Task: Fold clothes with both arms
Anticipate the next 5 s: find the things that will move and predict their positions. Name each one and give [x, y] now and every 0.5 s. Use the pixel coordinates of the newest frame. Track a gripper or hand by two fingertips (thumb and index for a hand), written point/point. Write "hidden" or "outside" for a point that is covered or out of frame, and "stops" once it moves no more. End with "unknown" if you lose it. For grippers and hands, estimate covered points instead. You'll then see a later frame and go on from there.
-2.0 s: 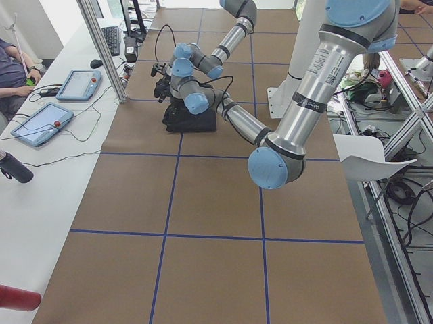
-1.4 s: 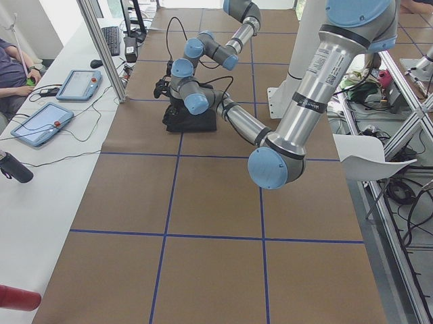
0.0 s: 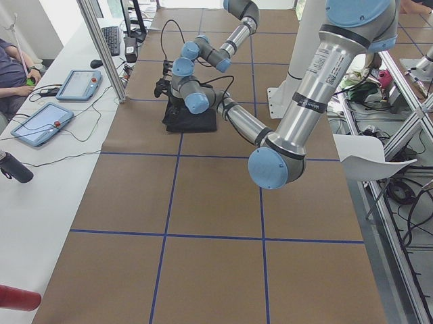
hand on the left: [31, 86]/[34, 89] [31, 86]/[34, 89] [31, 86]/[34, 89] [31, 86]/[34, 89] [31, 86]/[34, 89] [31, 86]/[34, 89] [31, 86]/[34, 89] [31, 86]/[34, 89] [31, 87]/[34, 89] [28, 89]/[32, 92] [25, 79]/[29, 82]
hand on the right: [29, 78]/[35, 82] [29, 78]/[35, 82] [29, 78]/[35, 82] [29, 78]/[35, 82] [29, 78]/[35, 82] [29, 78]/[35, 82] [29, 78]/[34, 82] [28, 78]/[34, 82] [28, 78]/[33, 82] [28, 76]/[25, 82] [27, 77]/[24, 82]
robot's left gripper: [174, 121]/[180, 107] [174, 121]/[180, 106] [174, 121]/[180, 106] [176, 125]/[182, 110] [177, 129]/[184, 115] [169, 155]/[180, 141] [175, 190]/[183, 173] [189, 225]/[196, 203] [204, 244]/[208, 218] [204, 237]/[208, 211] [199, 235]/[204, 210]
robot's right gripper: [173, 90]/[173, 90] [164, 90]/[164, 90] [164, 90]/[164, 89] [169, 82]/[170, 76] [182, 64]/[181, 55] [193, 45]/[191, 37] [202, 26]/[199, 19] [215, 11]/[212, 4] [226, 6]/[224, 0] [228, 5]/outside [229, 1]/outside

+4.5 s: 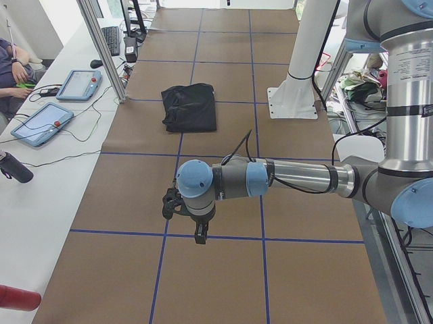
hand on the left: [28, 89]/[32, 92] [25, 78]/[29, 82] [21, 68]/[27, 73] [19, 60]/[25, 66] stops
robot's left gripper: [204, 237]/[208, 211] [198, 236]/[204, 210] [197, 235]/[203, 210] [196, 232]/[202, 207] stops

